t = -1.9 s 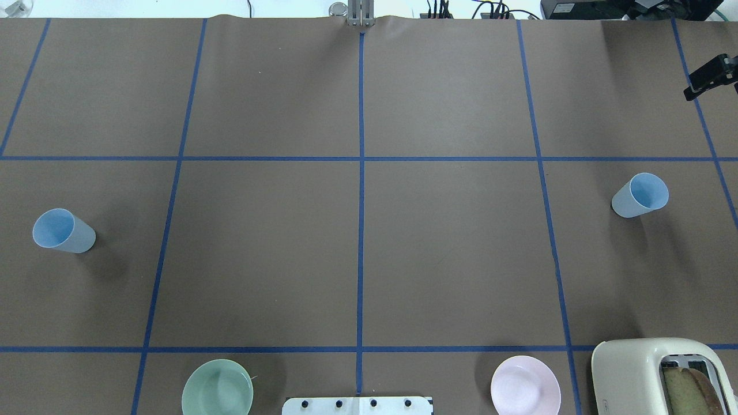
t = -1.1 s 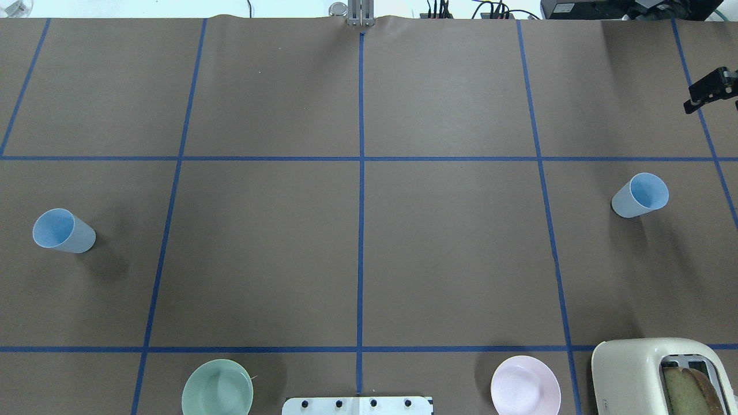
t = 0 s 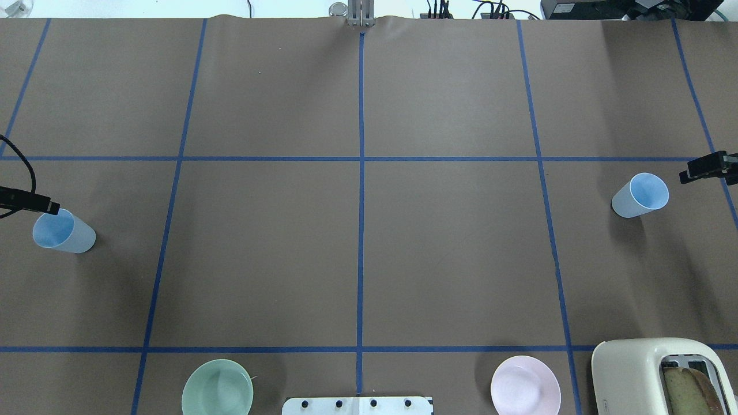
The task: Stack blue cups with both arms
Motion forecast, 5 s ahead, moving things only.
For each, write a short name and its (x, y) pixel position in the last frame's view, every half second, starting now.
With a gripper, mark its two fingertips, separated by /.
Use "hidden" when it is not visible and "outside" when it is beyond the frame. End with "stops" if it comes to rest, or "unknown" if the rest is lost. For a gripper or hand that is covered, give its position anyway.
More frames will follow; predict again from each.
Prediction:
light blue cup: (63, 232) (63, 232) (64, 231) (79, 224) (106, 211) (150, 188) (191, 180) (220, 179) (226, 177) (240, 177) (282, 184)
light blue cup: (640, 195) (640, 195) (640, 195) (640, 195) (640, 195) (640, 195) (640, 195) (640, 195) (639, 195) (634, 194) (620, 170)
robot's left gripper: (16, 202)/(56, 208) (17, 219)/(56, 225) (28, 224)/(58, 229) (52, 227)/(55, 227) (84, 212)/(85, 213) (125, 185)/(127, 185) (187, 181)/(189, 181) (202, 179)/(203, 179) (204, 178)/(206, 178) (207, 177)/(209, 177) (264, 185)/(266, 184)
robot's right gripper: (683, 179)/(725, 180) (682, 179)/(724, 180) (680, 177)/(723, 178) (677, 174)/(720, 175) (664, 165)/(705, 167) (649, 167)/(689, 170) (639, 175)/(679, 179) (646, 183)/(685, 187) (645, 190)/(681, 193) (651, 195)/(654, 195) (641, 176)/(642, 177)

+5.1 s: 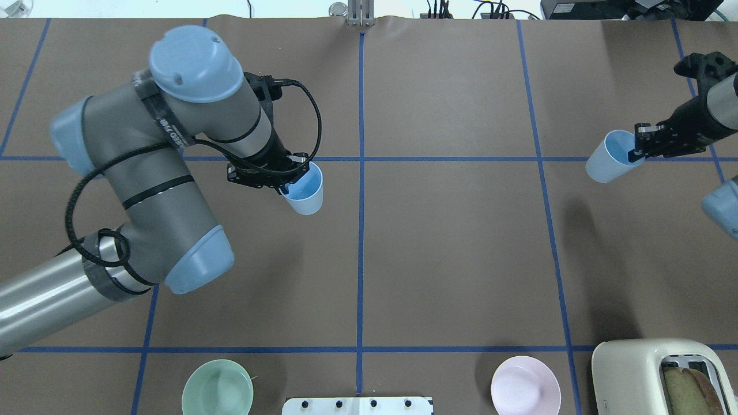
light blue cup: (302, 188) (346, 197) (352, 201) (353, 205) stops
light blue cup: (613, 157) (576, 118) (571, 110) (571, 105) (570, 100) (526, 82) (434, 123) (380, 158) (367, 176) (361, 188) (352, 192)
robot's left gripper: (285, 189)/(286, 189) (329, 197)/(330, 197) (338, 206)/(339, 206) (338, 207)/(340, 207) (320, 203)/(352, 199) (199, 145)/(246, 146) (59, 96)/(106, 105) outside/(31, 101) outside/(14, 101) stops
robot's right gripper: (630, 158)/(631, 158) (593, 117)/(594, 117) (585, 109)/(586, 110) (588, 107)/(589, 107) (590, 102)/(591, 103) (547, 86)/(548, 87) (454, 127)/(455, 127) (399, 160)/(400, 161) (384, 178)/(386, 178) (382, 189)/(384, 189) (371, 192)/(373, 192)

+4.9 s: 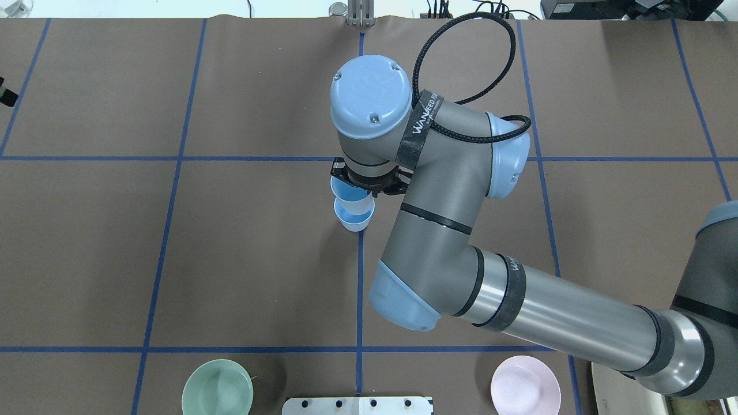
robot's left gripper: outside/(13, 101) outside/(13, 101) outside/(13, 102) outside/(13, 102) outside/(13, 102) outside/(14, 103) outside outside outside outside outside
robot's right gripper: (373, 191)/(375, 192) (370, 192)/(372, 193) (370, 193)/(372, 194) (368, 195)/(370, 195) (366, 192)/(369, 193) (358, 165)/(395, 171) (468, 95)/(521, 99) (624, 66)/(678, 63) (696, 71)/outside (726, 82)/outside (728, 77)/outside

